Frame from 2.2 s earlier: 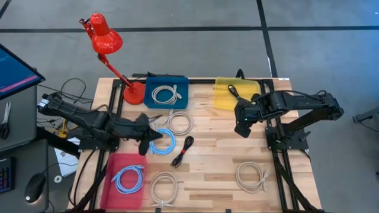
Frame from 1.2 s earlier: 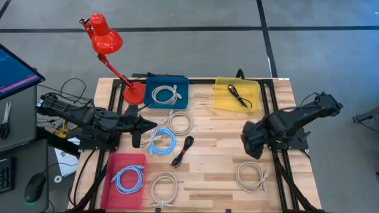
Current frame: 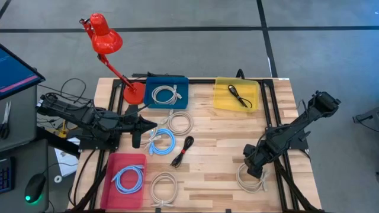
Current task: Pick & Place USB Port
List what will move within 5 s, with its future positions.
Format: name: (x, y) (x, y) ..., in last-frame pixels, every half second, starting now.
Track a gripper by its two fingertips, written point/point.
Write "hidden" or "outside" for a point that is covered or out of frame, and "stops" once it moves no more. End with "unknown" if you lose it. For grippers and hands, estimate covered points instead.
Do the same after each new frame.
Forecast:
coiled gray cable: (252, 177) (248, 174) (244, 171) (238, 165) (221, 149) (205, 133) (191, 120) (189, 118) (188, 116) (185, 112) (183, 95)
robot's left gripper: (157, 125)/(157, 125) (157, 125)/(157, 125) (157, 125)/(157, 125) (157, 125)/(157, 125) (158, 118)/(158, 118) (162, 110)/(163, 111) (178, 114)/(180, 116) (179, 114)/(181, 116) (180, 116)/(180, 116) (179, 109)/(179, 109) (173, 91)/(173, 91)
robot's right gripper: (254, 168)/(258, 161) (253, 168)/(256, 163) (253, 167)/(253, 167) (242, 154)/(242, 154) (224, 127)/(224, 127) (209, 109)/(209, 109) (199, 109)/(199, 109) (195, 105)/(195, 105) (195, 103)/(195, 103) (202, 116)/(203, 112) (227, 121)/(229, 116)

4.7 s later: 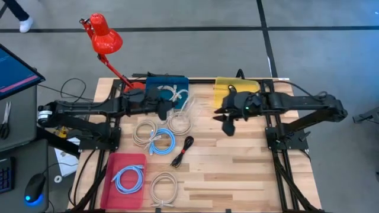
coiled gray cable: (184, 105) (182, 88) (175, 90) (167, 92) (164, 92) stops
robot's left gripper: (178, 103)/(178, 103) (169, 86)/(169, 86) (156, 82)/(156, 82) (152, 92)/(152, 92) (154, 85)/(157, 86) (169, 93)/(170, 95) (167, 109)/(167, 109) (176, 128)/(176, 128) (184, 141)/(184, 141) (186, 153)/(186, 153) (184, 146)/(188, 149)
robot's right gripper: (213, 118)/(214, 113) (233, 122)/(234, 118) (233, 125)/(235, 121) (233, 122)/(235, 118) (233, 122)/(235, 118) (233, 122)/(234, 118) (232, 121)/(234, 117) (232, 117)/(234, 113) (239, 119)/(241, 114) (243, 117)/(245, 112) (243, 117)/(245, 112)

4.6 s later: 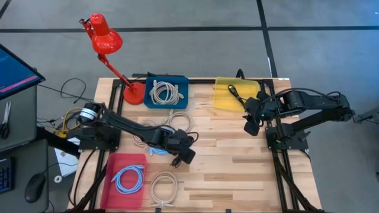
black cable with red tie: (182, 152) (182, 152) (182, 152) (182, 153) (182, 152) (182, 136) (181, 119) (180, 117) stops
robot's left gripper: (185, 151)/(187, 152) (183, 145)/(188, 148) (181, 148)/(185, 151) (181, 149)/(185, 151) (183, 150)/(183, 151) (187, 140)/(188, 141) (181, 114)/(182, 115) stops
robot's right gripper: (243, 117)/(245, 112) (243, 117)/(245, 112) (243, 117)/(245, 112) (243, 115)/(245, 110) (243, 113)/(245, 108) (243, 113)/(245, 108) (226, 119)/(227, 114) (200, 126)/(201, 119) (182, 128)/(183, 120) (177, 121)/(179, 114) (177, 117)/(178, 113)

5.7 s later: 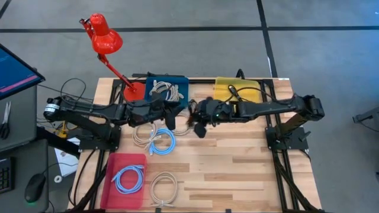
black cable with red tie: (192, 116) (222, 92) (226, 88) (224, 89) stops
robot's left gripper: (181, 103)/(184, 107) (181, 108)/(184, 112) (181, 109)/(183, 112) (181, 109)/(183, 112) (181, 109)/(183, 112) (181, 109)/(183, 112) (181, 109)/(184, 112) (183, 115)/(184, 118) (172, 119)/(172, 119) (157, 125)/(157, 125) (151, 135)/(152, 136)
robot's right gripper: (189, 117)/(190, 116) (221, 92)/(222, 91) (229, 84)/(230, 83) (222, 89)/(223, 88) (220, 92)/(221, 91) (223, 92)/(228, 86) (228, 96)/(231, 91) (233, 107)/(233, 107) (233, 113)/(233, 113) stops

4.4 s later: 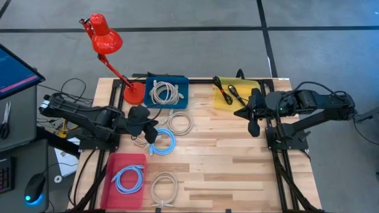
coiled gray cable: (146, 134) (146, 134) (146, 134) (146, 134) (149, 133) (151, 134) (155, 127) (162, 100) (166, 86) (169, 88) (170, 89)
coiled blue cable: (162, 141) (162, 141) (162, 141) (162, 141) (165, 142) (169, 141) stops
robot's left gripper: (158, 122)/(158, 122) (151, 135)/(152, 136) (148, 134)/(152, 139) (146, 139)/(150, 143) (149, 141)/(151, 144) (154, 142)/(154, 142) (161, 135)/(161, 135) (167, 103)/(167, 104) (175, 90)/(175, 91) (177, 92)/(177, 93) (179, 91)/(182, 93)
robot's right gripper: (234, 114)/(234, 114) (234, 114)/(234, 114) (233, 115)/(233, 115) (228, 118)/(228, 118) (228, 119)/(228, 119) (228, 119)/(228, 119) (230, 118)/(230, 118) (230, 112)/(230, 112) stops

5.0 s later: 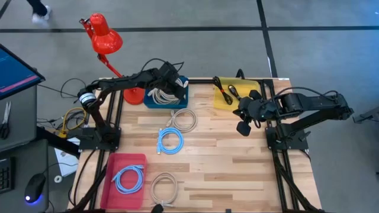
coiled blue cable: (170, 141) (170, 141) (170, 141) (170, 141) (170, 141) (170, 141) (169, 141) (169, 140) (167, 139) (160, 134) (147, 149)
robot's left gripper: (179, 91)/(182, 93) (181, 94)/(182, 95) (170, 117)/(170, 117) (170, 141)/(170, 141) (171, 144)/(171, 148) (170, 143)/(170, 151) (169, 146)/(170, 153) (166, 148)/(167, 155) (167, 150)/(167, 151) (170, 142)/(171, 143) (153, 155)/(154, 155)

